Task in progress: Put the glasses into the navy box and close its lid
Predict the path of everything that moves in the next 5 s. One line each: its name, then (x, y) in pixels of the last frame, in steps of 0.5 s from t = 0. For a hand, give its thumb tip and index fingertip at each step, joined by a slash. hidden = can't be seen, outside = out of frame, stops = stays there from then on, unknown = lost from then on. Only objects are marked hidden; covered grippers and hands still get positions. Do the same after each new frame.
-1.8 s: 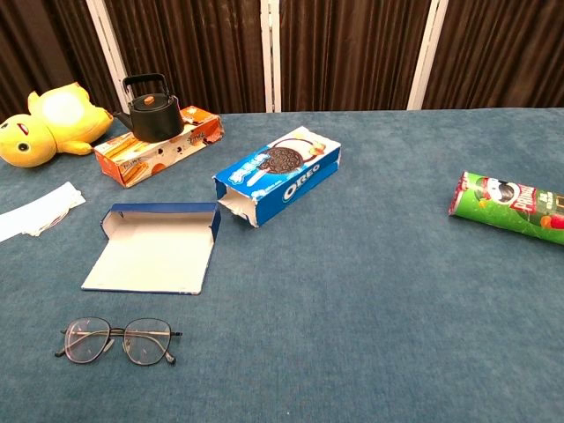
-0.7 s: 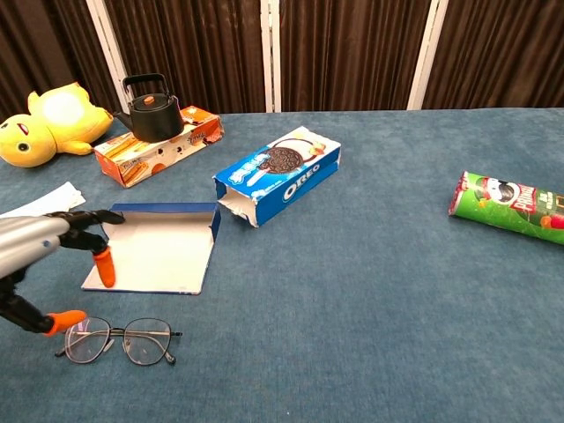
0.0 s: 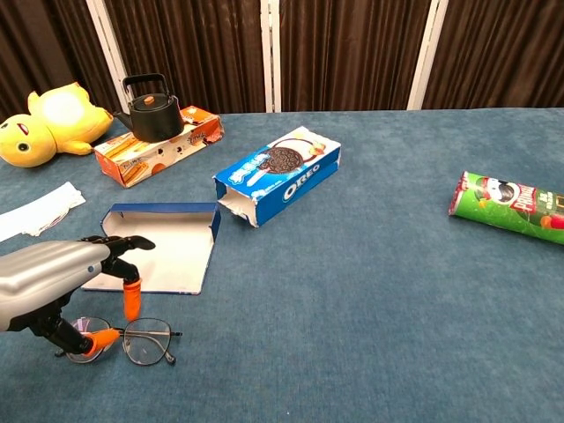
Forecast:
wire-frame glasses: (118, 341) (119, 340) (122, 318) (145, 262) (164, 232) (173, 225) (174, 224) (174, 224) (163, 231) stops
robot hand with orange fingertips: (118, 333)/(131, 320) (122, 337)/(130, 333) (123, 313)/(127, 311) (145, 259)/(148, 256) (164, 229)/(166, 227) (170, 230)/(189, 176) (189, 227)/(219, 136) (222, 213)/(247, 125) (197, 211)/(220, 127) (170, 231)/(202, 147) (147, 242)/(182, 162)

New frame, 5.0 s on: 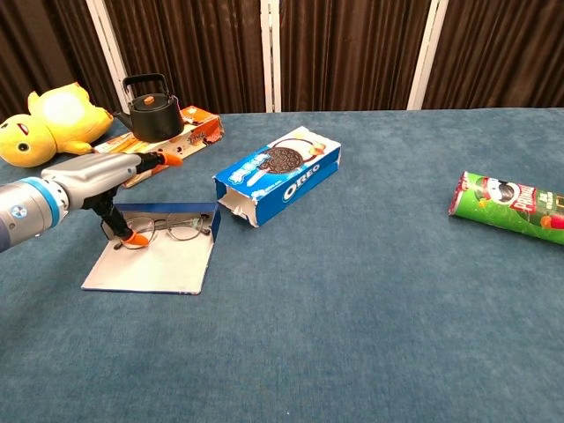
wire-frame glasses: (161, 230) (167, 225) (167, 225) (167, 225) (167, 225) (167, 225) (167, 225) (170, 222) (178, 212) (182, 208) (176, 220)
navy box with hinged lid: (154, 246) (154, 246) (154, 246) (154, 246) (154, 246) (154, 246) (154, 246) (156, 242) (167, 225) (172, 218) (167, 227)
robot hand with orange fingertips: (147, 242)/(182, 162) (153, 226)/(186, 146) (132, 259)/(177, 182) (117, 288)/(171, 212) (126, 296)/(178, 220) (131, 295)/(178, 219) (131, 296)/(177, 222) (130, 288)/(176, 219) (137, 257)/(177, 207) (146, 246)/(179, 212) (145, 250)/(164, 234)

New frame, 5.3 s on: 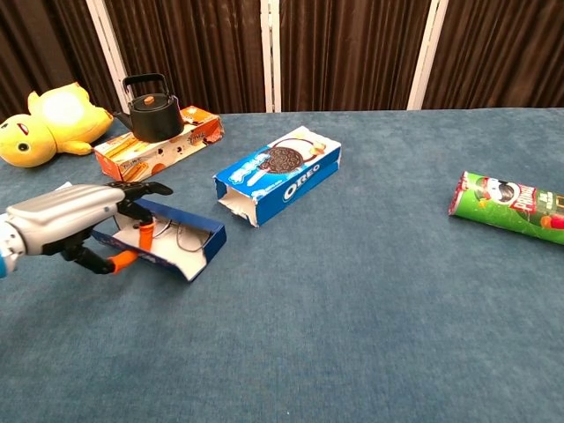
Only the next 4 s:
wire-frame glasses: (170, 234) (153, 263) hidden hidden hidden hidden hidden hidden hidden
navy box with hinged lid: (161, 236) (142, 261) (146, 263) stops
robot hand with orange fingertips: (137, 255)/(144, 250) (118, 266)/(128, 265) (142, 253)/(159, 231) (138, 261)/(186, 178) (111, 250)/(166, 157) (105, 280)/(163, 203) (130, 279)/(167, 236) (107, 258)/(159, 179) (41, 187)/(81, 76)

